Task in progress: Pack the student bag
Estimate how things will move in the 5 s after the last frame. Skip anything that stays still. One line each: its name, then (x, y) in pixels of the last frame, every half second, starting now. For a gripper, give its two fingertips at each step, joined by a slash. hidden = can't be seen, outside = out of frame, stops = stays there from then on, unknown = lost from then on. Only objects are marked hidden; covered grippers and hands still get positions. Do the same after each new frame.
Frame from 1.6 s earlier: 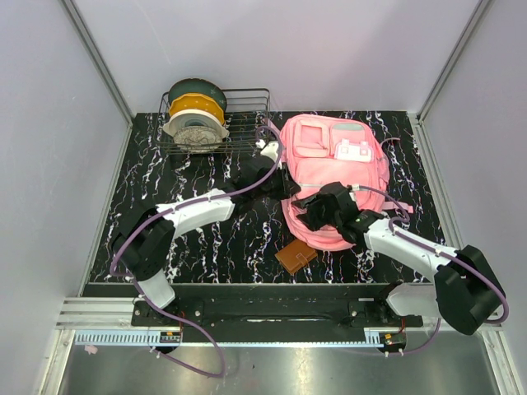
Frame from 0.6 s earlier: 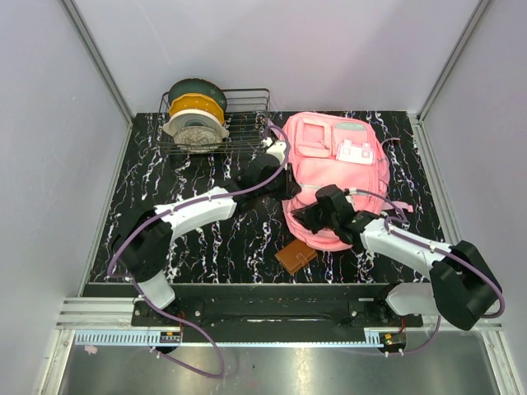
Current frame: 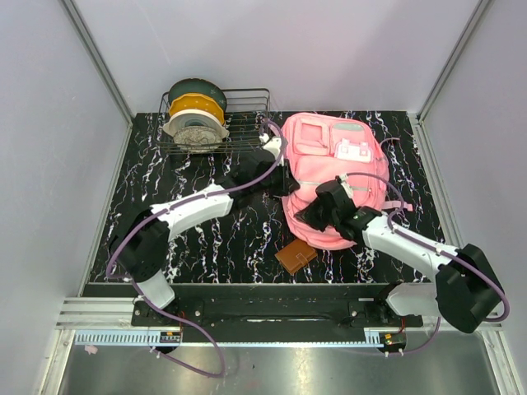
pink backpack: (334, 178) (321, 178) (308, 179) (306, 179) (306, 179) (303, 180) (291, 183) (283, 186) stops
robot's left gripper: (294, 184)/(297, 185) (277, 181)/(280, 181) (263, 177)/(266, 177) (239, 160)/(259, 161) (245, 218)/(264, 214) (254, 205)/(254, 205) (229, 190)/(229, 190) (225, 188)/(225, 188) stops
robot's right gripper: (298, 215)/(298, 215) (307, 215)/(307, 215) (326, 223)/(326, 223) (328, 222)/(328, 222) (323, 218)/(323, 218) (327, 215)/(327, 215) (339, 202)/(339, 202) (300, 217)/(312, 216) (295, 226)/(306, 221) (297, 223)/(304, 220) (295, 224)/(298, 222)

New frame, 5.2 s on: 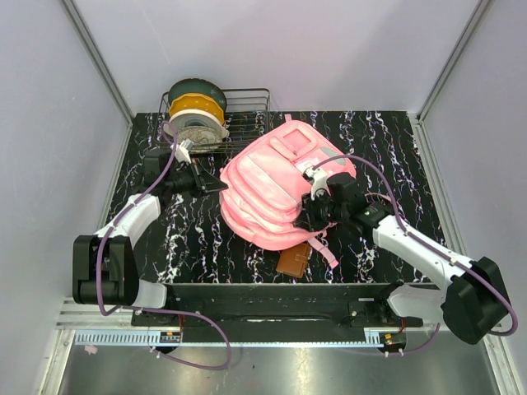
pink backpack: (284, 186) (282, 186) (280, 187) (281, 188) (285, 188) (285, 188) (288, 188) (295, 189) (302, 190) (306, 188) (307, 187)
robot's left gripper: (227, 185)/(227, 185) (225, 185)/(225, 185) (220, 186)/(220, 186) (221, 189)/(221, 189) (228, 191)/(228, 191) (228, 190)/(228, 190) (231, 189)/(231, 189) (240, 192)/(240, 192) (250, 200)/(250, 200) (253, 200)/(258, 199) (249, 190)/(265, 190)
robot's right gripper: (294, 224)/(297, 223) (304, 220)/(304, 220) (325, 206)/(325, 206) (316, 198)/(327, 199) (290, 214)/(299, 213) (294, 217)/(299, 216) (291, 222)/(291, 222) (274, 215)/(274, 215) (253, 192)/(253, 192) (251, 180)/(264, 182) (316, 205)/(329, 214)

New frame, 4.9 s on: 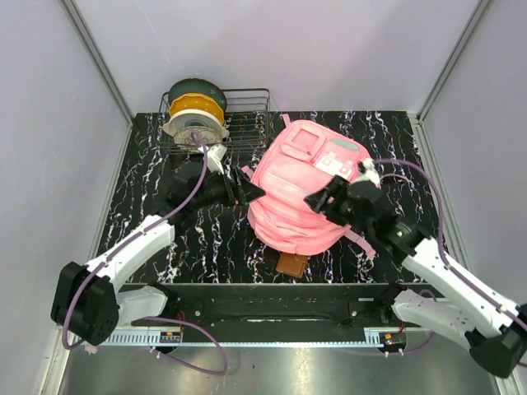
brown leather wallet: (294, 259) (294, 259) (294, 259) (294, 259) (294, 259) (294, 259) (294, 259) (294, 259) (294, 259) (290, 258) (284, 255)
robot's left gripper: (250, 192)/(264, 192) (247, 180)/(265, 185) (247, 181)/(265, 186) (264, 176)/(282, 192) (292, 178)/(302, 205) (293, 185)/(300, 206) (298, 191)/(298, 193) (299, 172)/(300, 174) (303, 168)/(304, 170) (300, 178)/(301, 179) (299, 179)/(300, 181)
robot's right gripper: (307, 199)/(321, 206) (327, 206)/(335, 215) (318, 202)/(322, 206) (322, 200)/(322, 200) (320, 194)/(320, 194) (321, 193)/(321, 193) (322, 191)/(322, 191) (334, 200)/(349, 209) (313, 252)/(326, 261) (295, 252)/(309, 260) (290, 247)/(298, 252)

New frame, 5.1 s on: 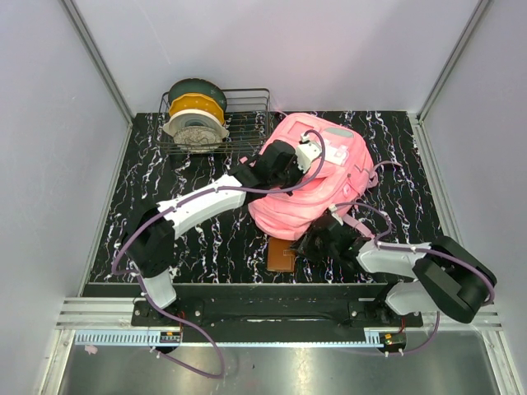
pink backpack: (310, 176) (310, 176) (309, 177) (306, 180) (304, 184) (307, 188) (308, 189) (310, 190) stops
brown leather wallet: (282, 254) (288, 257) (297, 247) (301, 221) (305, 196) (309, 189) (309, 181) (307, 183) hidden hidden hidden
robot's left gripper: (298, 179)/(299, 181) (298, 180)/(299, 181) (298, 174)/(299, 175) (295, 171)/(297, 172) (301, 179)/(302, 180) (309, 184)/(310, 185) (310, 180)/(312, 181) (311, 177)/(313, 178) (303, 170)/(323, 190) (243, 166)/(268, 174) (259, 176)/(274, 180)
robot's right gripper: (291, 247)/(295, 250) (300, 249)/(300, 249) (310, 244)/(310, 244) (311, 207)/(311, 207) (316, 191)/(316, 191) (327, 185)/(327, 185) (323, 179)/(323, 179) (320, 176)/(326, 189) (350, 194)/(357, 208) (311, 197)/(323, 203) (275, 212)/(289, 217)

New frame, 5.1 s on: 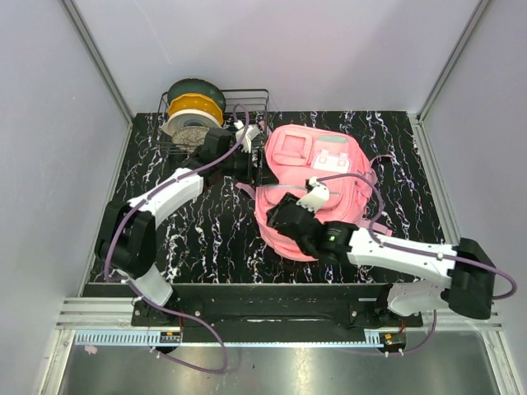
pink backpack: (313, 191) (313, 191) (314, 191) (314, 191) (314, 190) (314, 190) (315, 190) (319, 192) (321, 193) stops
robot's left gripper: (264, 177)/(278, 181) (272, 180)/(275, 180) (274, 181)/(275, 181) (274, 181)/(275, 182) (273, 180)/(275, 181) (272, 177)/(274, 177) (274, 177)/(275, 178) (280, 182)/(281, 183) (282, 187)/(283, 188) (282, 189)/(283, 189) (295, 195)/(295, 195)
robot's right gripper: (269, 211)/(283, 217) (262, 201)/(273, 209) (271, 201)/(277, 209) (270, 203)/(274, 209) (270, 201)/(274, 207) (270, 200)/(272, 201) (274, 201)/(275, 203) (283, 206)/(285, 207) (278, 204)/(287, 213) (285, 212)/(286, 214) (304, 211)/(311, 220)

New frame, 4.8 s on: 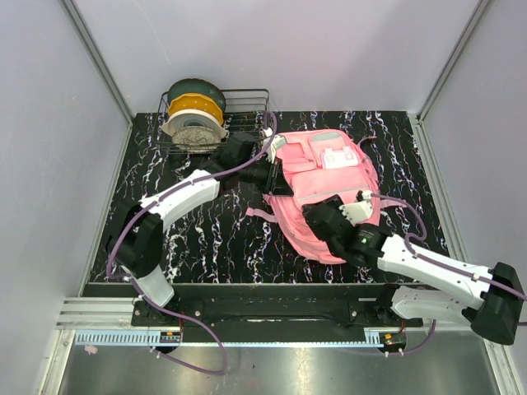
robot's left gripper: (293, 193)/(294, 194) (296, 195)/(296, 195) (281, 194)/(295, 201) (290, 194)/(300, 197) (294, 194)/(297, 195) (295, 194)/(297, 194) (295, 194)/(297, 194) (296, 193)/(298, 193) (297, 193)/(299, 193) (292, 189)/(294, 190) (283, 186)/(285, 186)
robot's right gripper: (305, 206)/(312, 216) (305, 219)/(313, 229) (300, 221)/(309, 229) (294, 220)/(304, 228) (298, 218)/(305, 224) (300, 220)/(304, 225) (302, 222)/(303, 224) (303, 219)/(306, 223) (305, 221)/(305, 221) (324, 226)/(324, 226) (310, 220)/(317, 224)

